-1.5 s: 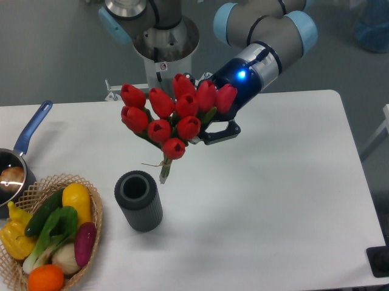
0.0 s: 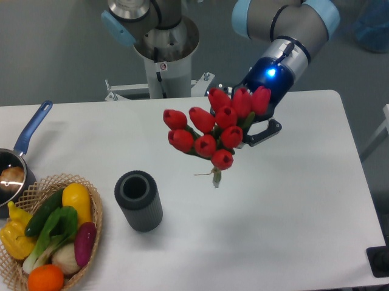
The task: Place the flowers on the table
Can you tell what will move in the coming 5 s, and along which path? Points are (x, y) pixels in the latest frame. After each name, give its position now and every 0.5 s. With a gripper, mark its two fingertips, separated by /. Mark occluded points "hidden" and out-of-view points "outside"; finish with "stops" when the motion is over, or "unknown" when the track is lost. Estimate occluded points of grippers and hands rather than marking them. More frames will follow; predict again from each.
red tulip bouquet: (217, 130) (227, 143) (237, 156) (247, 169) (240, 177) (233, 186) (228, 191) (224, 194) (221, 195) (220, 200) (220, 200)
gripper: (223, 154)/(206, 141) (239, 167)/(222, 156) (257, 174)/(240, 165) (265, 176)/(249, 169) (263, 179)/(248, 171) (248, 188)/(236, 180) (245, 192)/(233, 184) (235, 194)/(224, 185) (233, 196)/(221, 186) (238, 200)/(218, 184) (255, 197)/(228, 178)

